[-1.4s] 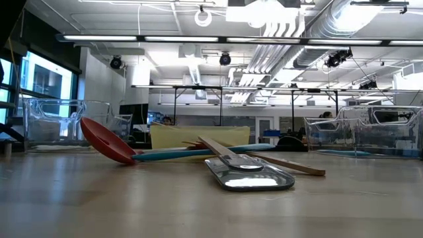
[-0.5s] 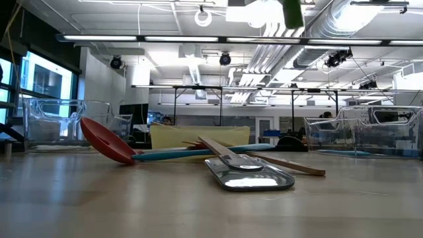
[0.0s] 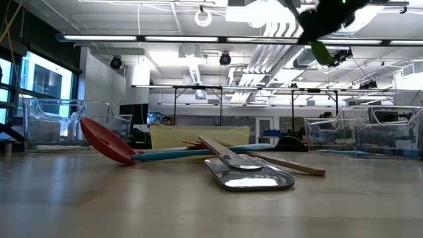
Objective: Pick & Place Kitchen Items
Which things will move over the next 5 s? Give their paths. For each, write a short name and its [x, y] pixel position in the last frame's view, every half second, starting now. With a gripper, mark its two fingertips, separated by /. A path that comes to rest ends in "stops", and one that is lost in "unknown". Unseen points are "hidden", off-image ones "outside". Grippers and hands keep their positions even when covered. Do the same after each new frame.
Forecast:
green spatula: [319, 45] [328, 67] [338, 89] [348, 110] [362, 110] [370, 137] [372, 148] stops
robot's left gripper: outside outside outside outside [192, 2]/outside [192, 2]/outside [192, 2]/outside [177, 9]/[179, 6] [154, 21]/[154, 18] [104, 37]/[104, 33] [93, 66]/[91, 63]
robot's right gripper: [298, 41]/[298, 41] [318, 95]/[318, 95] [324, 118]/[324, 118] [341, 123]/[341, 123] [360, 124]/[361, 124] [359, 124]/[362, 124] [343, 124]/[352, 123] [313, 69]/[317, 81] outside outside [233, 1]/[242, 26]

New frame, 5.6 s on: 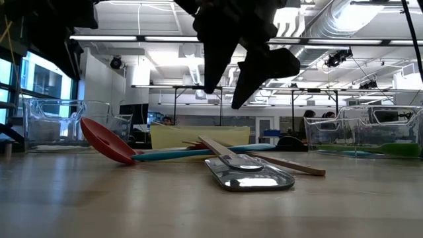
grey spatula with wooden handle: [242, 167] [242, 167] [242, 167] [244, 165] [248, 160] [251, 155] [217, 81] [227, 22] [272, 15] [315, 24] [337, 60]
robot's left gripper: [79, 80]/[75, 77] [80, 79]/[76, 74] [85, 76]/[80, 71] [85, 76]/[80, 71] [85, 76]/[80, 71] [86, 75]/[81, 70] [82, 94]/[77, 90] [99, 77]/[93, 72] [132, 38]/[125, 32] [138, 27]/[131, 21] [140, 28]/[132, 23]
robot's right gripper: [211, 93]/[235, 107] [213, 124]/[237, 131] [213, 146]/[237, 150] [214, 166]/[238, 167] [228, 169]/[234, 169] [207, 153]/[214, 154] [176, 76]/[183, 82] [191, 5]/[196, 11] [247, 3]/[250, 6] [299, 26]/[302, 26] [322, 62]/[325, 61]

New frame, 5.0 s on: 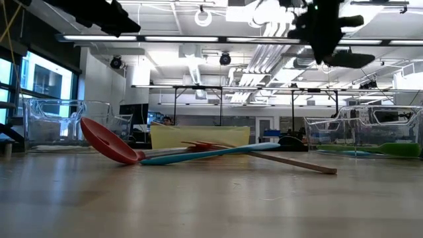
green spatula: [371, 149] [371, 149] [371, 149] [370, 149] [369, 149] [369, 149] [369, 150] [366, 150] [360, 152] [354, 153] [354, 153]
grey spatula with wooden handle: [337, 60] [351, 82] [362, 101] [364, 110] [361, 117] [345, 120] [339, 125] [338, 135] [333, 138] [329, 141] [329, 141]
clear plastic bin: [365, 132] [365, 132] [364, 132] [362, 132] [361, 132] [361, 132] [360, 132] [358, 131] [352, 131] [346, 130] [346, 130]
robot's left gripper: [140, 28]/[132, 23] [135, 48]/[127, 45] [136, 47]/[128, 43] [138, 44]/[130, 40] [138, 42]/[130, 38] [137, 44]/[129, 40] [134, 51]/[126, 48] [134, 51]/[126, 48] [135, 50]/[126, 47] [135, 50]/[126, 47] [139, 54]/[132, 53]
robot's right gripper: [322, 62]/[325, 61] [338, 98]/[341, 97] [349, 107]/[352, 105] [354, 118]/[358, 116] [349, 120]/[352, 119] [332, 122]/[336, 121] [328, 129]/[332, 128] [334, 145]/[342, 143] [320, 144]/[342, 141] [301, 123]/[321, 124] [296, 89]/[314, 95]

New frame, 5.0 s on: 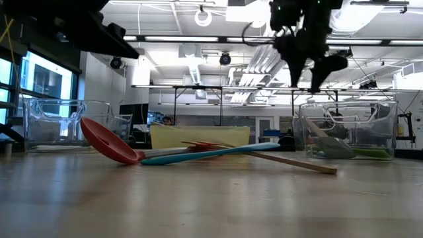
teal silicone utensil: [209, 154] [209, 154] [209, 154] [209, 154] [209, 154] [209, 154] [209, 154] [209, 154] [218, 71] [279, 60] [329, 62]
robot's left gripper: [139, 54]/[132, 53] [142, 49]/[137, 47] [139, 36]/[133, 27] [144, 39]/[137, 26] [148, 45]/[142, 33] [150, 41]/[144, 29] [150, 41]/[144, 29] [149, 41]/[143, 30] [147, 40]/[140, 29] [148, 42]/[140, 33] [140, 57]/[132, 47]
robot's right gripper: [296, 89]/[314, 95] outside/[233, 5] [226, 9]/[219, 28] [229, 111]/[218, 111] [229, 134]/[218, 131] [234, 172]/[222, 165] [235, 177]/[231, 175] [228, 165]/[228, 165] [229, 87]/[228, 87] [283, 33]/[284, 33] [327, 65]/[328, 65]

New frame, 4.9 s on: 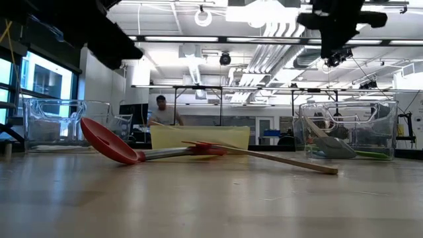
teal silicone utensil: [327, 52] [337, 104] [339, 117] [339, 117] [337, 120] [333, 135] [334, 139] stops
robot's left gripper: [142, 53]/[134, 43] [132, 71]/[124, 63] [129, 76]/[121, 68] [137, 77]/[131, 71] [146, 66]/[141, 63] [147, 71]/[142, 70] [151, 65]/[148, 65] [152, 63]/[150, 63] [156, 57]/[154, 57] stops
robot's right gripper: [324, 56]/[326, 56] [328, 107]/[330, 107] [328, 122]/[330, 122] [329, 123]/[330, 123] [326, 123]/[327, 123] [322, 124]/[330, 125] [307, 119]/[327, 121] [294, 96]/[313, 101] outside/[276, 2] outside outside

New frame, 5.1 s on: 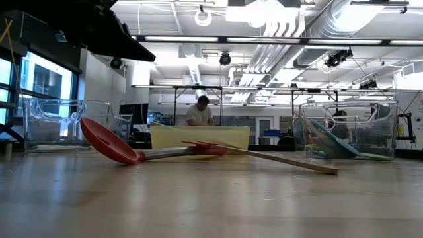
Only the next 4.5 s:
robot's left gripper: [156, 57]/[154, 56] [154, 61]/[152, 61] [150, 68]/[148, 68] [149, 69]/[148, 67] [149, 69]/[147, 66] [147, 71]/[145, 68] stops
robot's right gripper: outside [229, 14]/[235, 25] [224, 62]/[231, 66] [227, 101]/[238, 103] [226, 131]/[239, 132] [217, 138]/[232, 140] [220, 152]/[236, 152] [222, 169]/[238, 166] [226, 168]/[235, 167] [230, 167]/[234, 166]

